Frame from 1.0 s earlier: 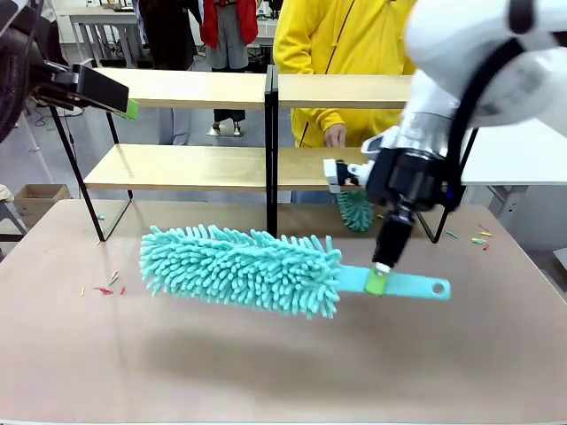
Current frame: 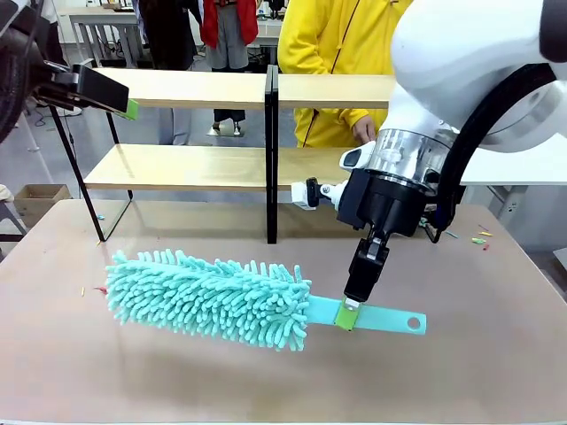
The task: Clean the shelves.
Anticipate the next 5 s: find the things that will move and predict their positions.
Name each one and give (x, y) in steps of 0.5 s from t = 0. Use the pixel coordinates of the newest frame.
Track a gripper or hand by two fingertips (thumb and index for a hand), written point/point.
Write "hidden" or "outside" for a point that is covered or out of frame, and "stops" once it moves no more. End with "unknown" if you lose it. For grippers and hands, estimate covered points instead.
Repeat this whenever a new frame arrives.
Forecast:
turquoise microfiber duster with handle: (246, 303) (363, 191) (456, 102) hidden hidden hidden hidden hidden (398, 237) (391, 268) (393, 311)
teal fluffy duster: (415, 204) (382, 183) (356, 166) hidden hidden hidden hidden hidden hidden hidden hidden
hand on the left: (373, 140)/(367, 145) (346, 136)/(341, 142) (314, 143)/(311, 150) (265, 197)/(261, 203) (245, 200)/(239, 206) (244, 201)/(238, 207) outside outside outside outside outside
robot's left gripper: (135, 112)/(78, 101) (135, 112)/(78, 101) (135, 112)/(78, 101) (135, 112)/(78, 101) (135, 112)/(78, 101) (135, 112)/(78, 101) (135, 112)/(78, 101) (149, 182)/(107, 178) (91, 221)/(90, 242) (100, 229)/(99, 251) (90, 222)/(90, 245)
robot's right gripper: (342, 325)/(341, 327) (406, 279)/(406, 280) outside outside outside outside outside outside (470, 282)/(472, 284) (477, 272)/(479, 274) (479, 264)/(494, 274)

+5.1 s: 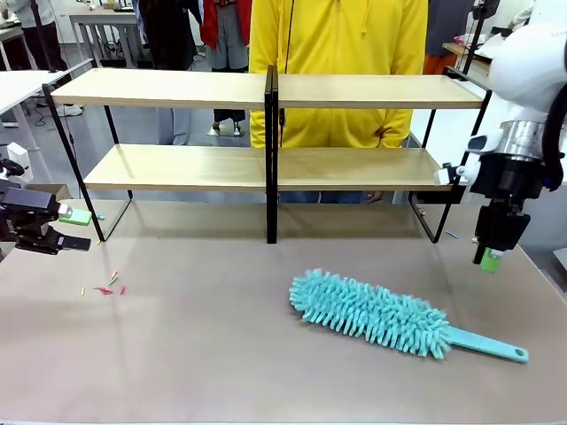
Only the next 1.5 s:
robot's right gripper: (480, 261)/(491, 270) (498, 227)/(501, 230) (551, 264)/(551, 241) (538, 265)/(539, 249)

